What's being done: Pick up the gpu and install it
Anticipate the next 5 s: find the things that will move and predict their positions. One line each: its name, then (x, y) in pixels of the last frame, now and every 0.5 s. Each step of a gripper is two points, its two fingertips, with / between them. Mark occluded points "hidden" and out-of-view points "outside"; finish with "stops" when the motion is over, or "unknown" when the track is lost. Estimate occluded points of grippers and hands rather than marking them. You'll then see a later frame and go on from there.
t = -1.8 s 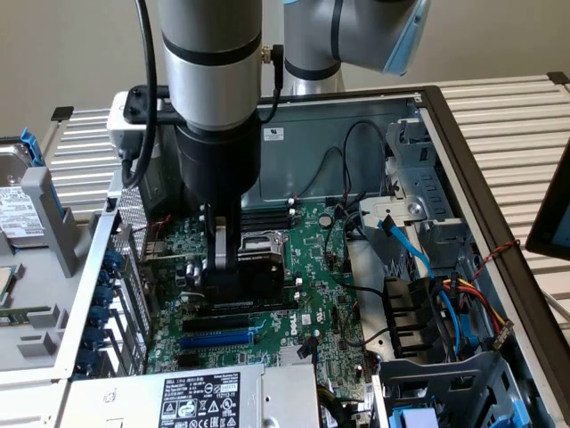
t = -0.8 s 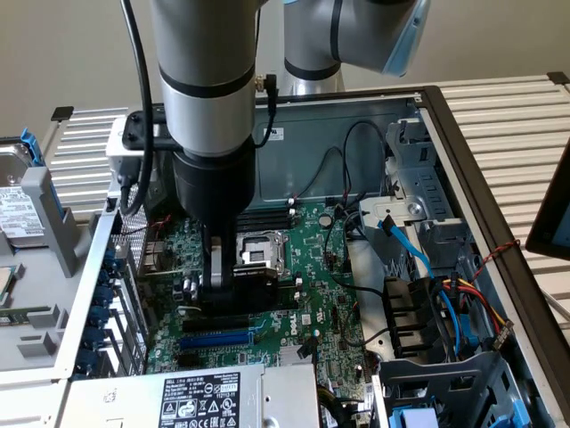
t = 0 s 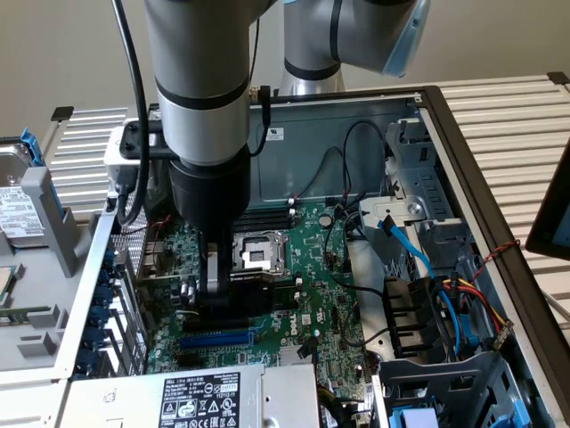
black and green graphics card: (208, 300) (208, 301) (207, 303) (206, 305) (205, 306) (205, 307) (204, 308) (204, 309) stops
black robot gripper: (213, 306)/(214, 297) (212, 307)/(213, 299) (210, 309)/(211, 300) (210, 311)/(211, 302) (209, 313)/(210, 304) (209, 314)/(210, 305) (209, 315)/(210, 306) (208, 316)/(209, 307) stops

